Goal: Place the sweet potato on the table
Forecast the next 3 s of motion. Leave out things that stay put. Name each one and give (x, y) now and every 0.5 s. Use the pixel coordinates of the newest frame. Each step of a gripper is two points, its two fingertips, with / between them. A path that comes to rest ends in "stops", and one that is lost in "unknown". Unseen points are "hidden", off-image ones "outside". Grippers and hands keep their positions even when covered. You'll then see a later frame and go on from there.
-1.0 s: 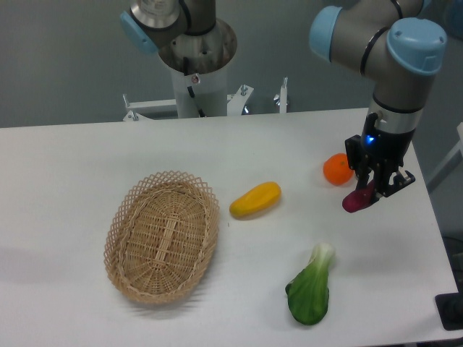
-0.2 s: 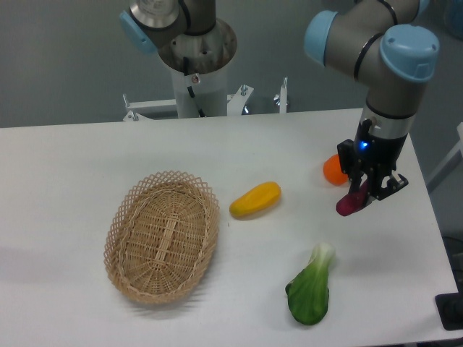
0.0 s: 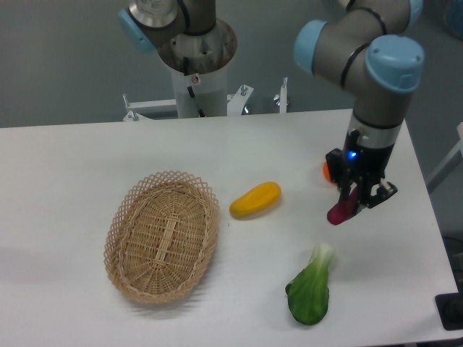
purple sweet potato: (348, 208) (318, 221) (305, 220) stops
gripper: (357, 210)/(344, 200) (318, 232)/(305, 223) (312, 225)/(303, 215) (312, 228)/(303, 217) (341, 223)/(314, 198) (397, 217)/(361, 196) (433, 183)/(393, 158)

